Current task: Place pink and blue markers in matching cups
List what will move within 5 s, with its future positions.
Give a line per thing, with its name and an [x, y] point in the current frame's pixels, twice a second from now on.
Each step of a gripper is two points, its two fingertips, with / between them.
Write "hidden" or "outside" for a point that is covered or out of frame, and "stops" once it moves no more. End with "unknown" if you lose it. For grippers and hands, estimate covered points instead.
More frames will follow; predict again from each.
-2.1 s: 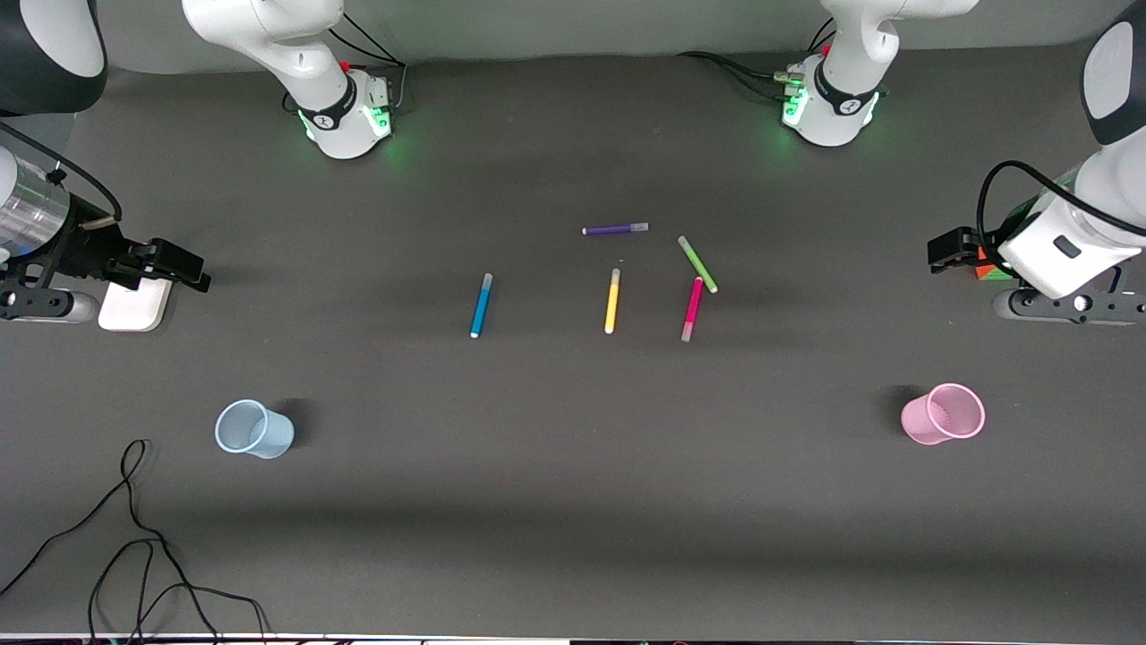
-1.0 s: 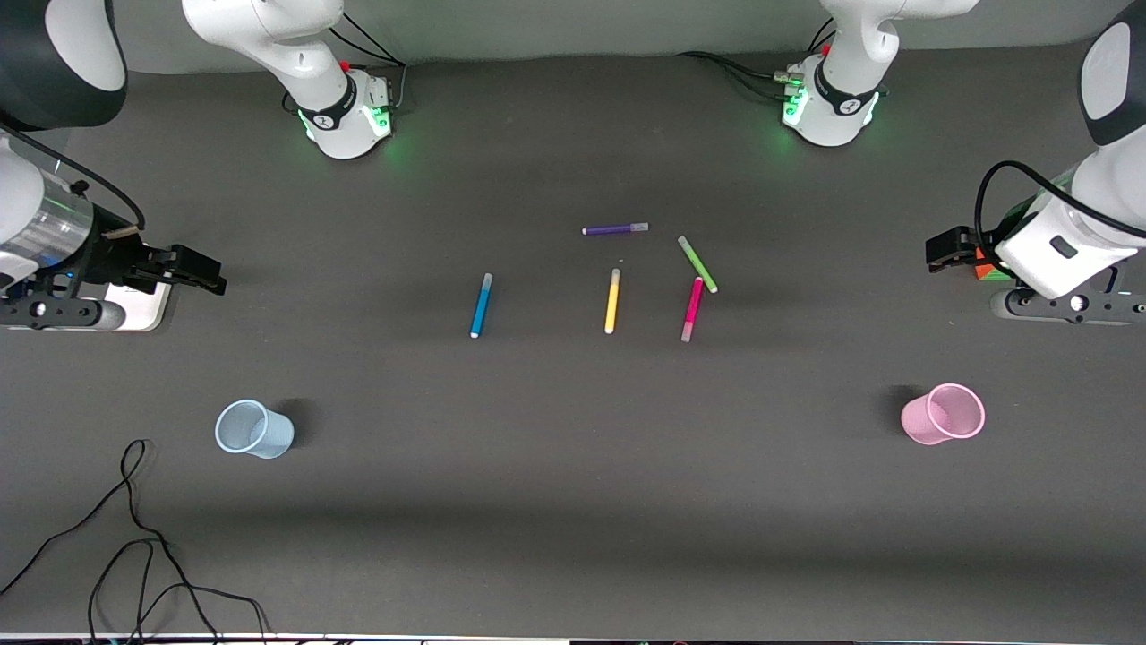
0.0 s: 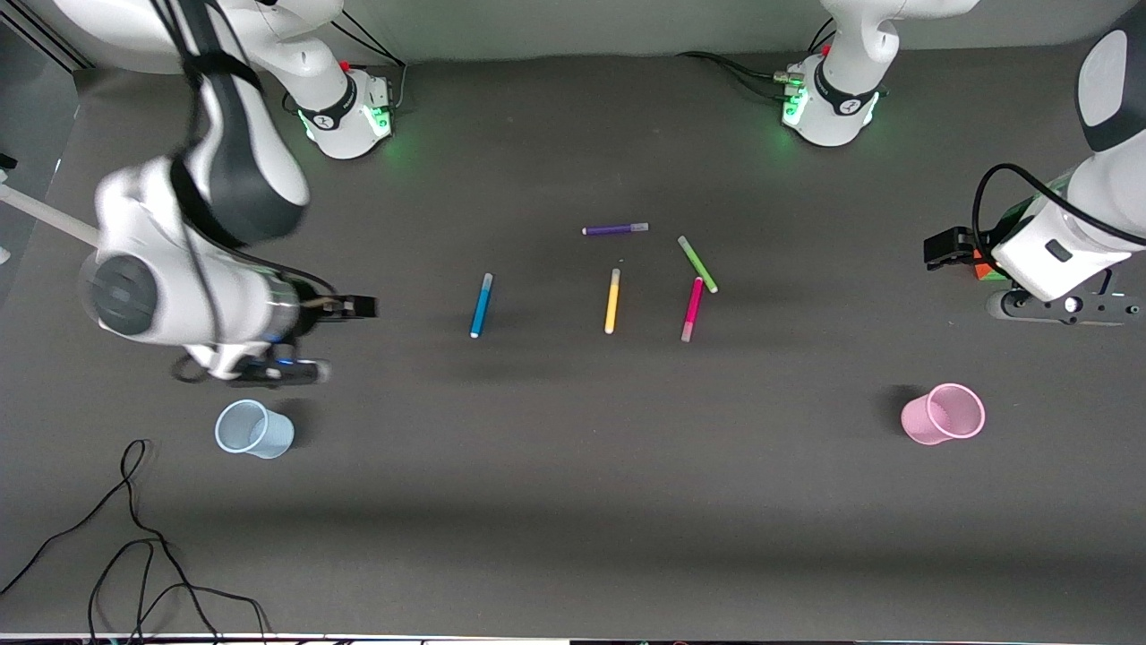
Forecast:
blue marker: [482, 305] [482, 305] [482, 305] [482, 305] [480, 305] [478, 305] [476, 305] [476, 307] [466, 311] [416, 334] [312, 384]
robot's left gripper: [932, 263]/[1006, 266] [931, 263]/[1004, 266] [928, 262]/[1000, 265] [924, 260]/[995, 264] [920, 255]/[991, 260] [902, 259]/[969, 263] [786, 296]/[844, 303] [710, 297]/[760, 310] [695, 309]/[741, 321] [686, 303]/[727, 315] [676, 306]/[705, 315]
robot's right gripper: [314, 313]/[369, 310] [398, 315]/[445, 315] [436, 310]/[480, 314] [446, 318]/[487, 322] [455, 318]/[484, 321] [458, 318]/[482, 320] [467, 319]/[475, 320] [468, 321]/[476, 322] [458, 325]/[466, 326] [409, 345]/[418, 346] [301, 393]/[310, 396]

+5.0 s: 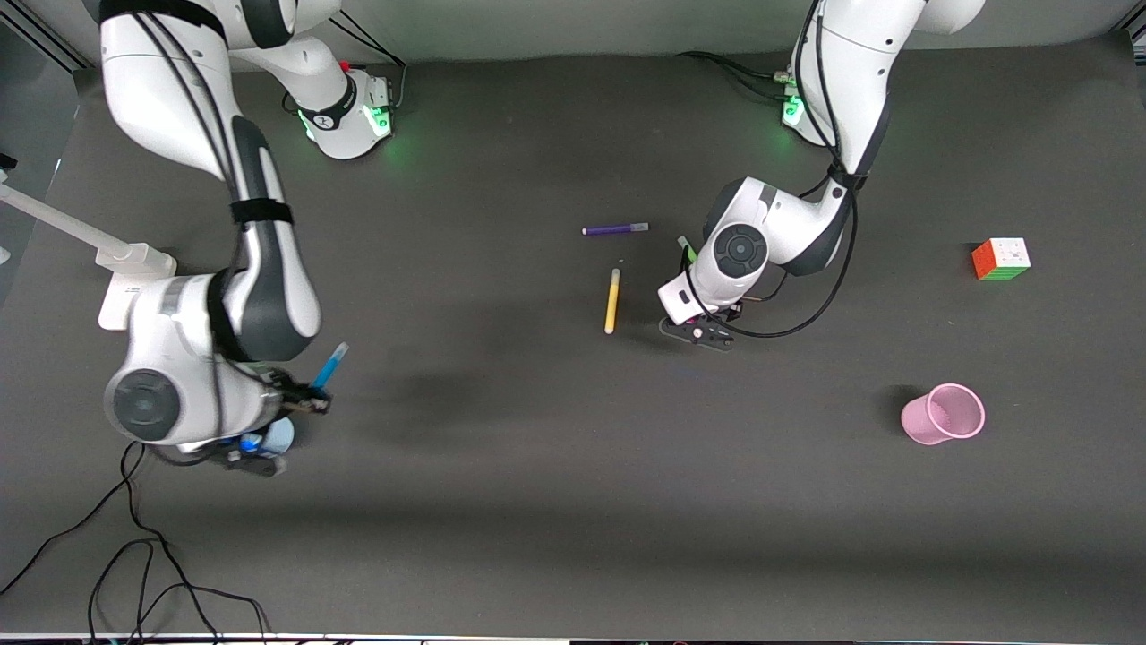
blue marker: [317, 380] [263, 425] [204, 444] [212, 440] [241, 435] stops
robot's left gripper: [676, 306]/[707, 315] [684, 312]/[691, 314] [684, 314]/[691, 317] [707, 308]/[715, 310] [813, 324]/[822, 328] [929, 351]/[938, 357] [964, 380]/[971, 388] [962, 401]/[968, 410] [977, 375]/[983, 383] [998, 375]/[1007, 382] [992, 387]/[1000, 394]
robot's right gripper: [309, 388]/[319, 390] [249, 433]/[259, 436] [183, 454]/[193, 457] [193, 447]/[202, 450] [175, 442]/[218, 456] [160, 435]/[213, 452] [142, 407]/[198, 415] [144, 366]/[202, 369] [156, 301]/[213, 299] [152, 291]/[208, 292] [147, 290]/[201, 298]

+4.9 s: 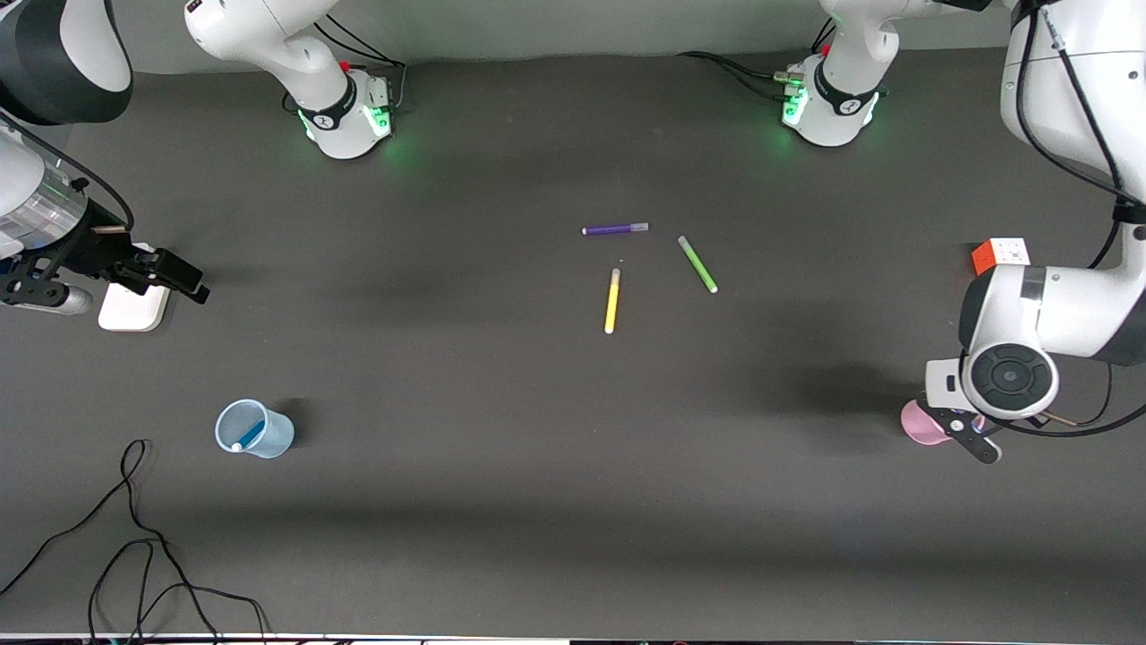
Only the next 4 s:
robot's left gripper: [998, 387]/[1006, 394] [977, 389]/[985, 396] [963, 396]/[971, 403] [954, 391]/[972, 408] [953, 387]/[1002, 428] [961, 319]/[1025, 350] [976, 280]/[1052, 292] [959, 276]/[1035, 285] [944, 275]/[1019, 285]

